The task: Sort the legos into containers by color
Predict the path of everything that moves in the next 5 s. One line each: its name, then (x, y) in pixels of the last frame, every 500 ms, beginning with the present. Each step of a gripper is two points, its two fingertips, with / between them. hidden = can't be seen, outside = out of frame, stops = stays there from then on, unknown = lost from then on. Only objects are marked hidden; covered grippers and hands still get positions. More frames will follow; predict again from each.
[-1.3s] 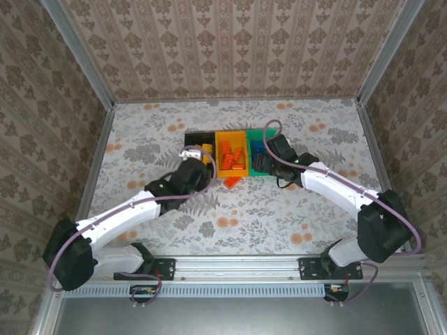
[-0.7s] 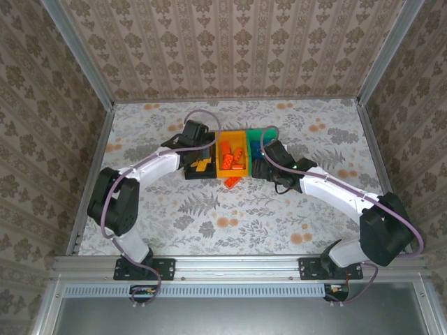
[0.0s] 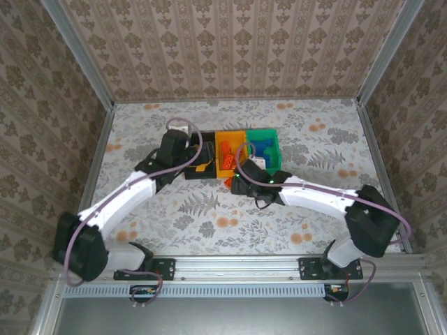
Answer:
robot's left gripper: (184, 150)/(208, 148) (172, 172)/(196, 169) (171, 175)/(195, 172) (170, 178)/(193, 175) (169, 179)/(193, 176) (169, 179)/(193, 175) (169, 182)/(193, 178) (168, 189)/(192, 185) (166, 190)/(190, 186) (161, 182)/(186, 177) (126, 159)/(153, 154)
robot's right gripper: (237, 184)/(257, 186) (221, 179)/(240, 182) (230, 179)/(246, 183) (233, 181)/(251, 184) (230, 181)/(248, 184) (243, 184)/(255, 186) (249, 190)/(255, 190) (232, 161)/(239, 161) (229, 144)/(246, 144) (247, 145)/(272, 147) (276, 156)/(302, 163)

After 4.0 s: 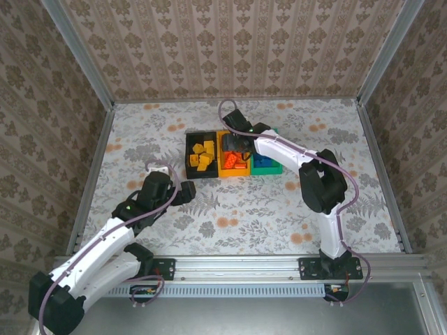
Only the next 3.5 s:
robot's left gripper: (166, 190)/(190, 186) (161, 181)/(186, 177) (125, 159)/(152, 154) (125, 165)/(150, 161) (130, 162)/(154, 160) stops
robot's right gripper: (229, 144)/(246, 144) (247, 145)/(273, 147) (276, 156)/(302, 163) (293, 154)/(319, 164) (310, 157)/(335, 165) (310, 156)/(334, 160) (305, 154)/(330, 157) (305, 152)/(330, 155)

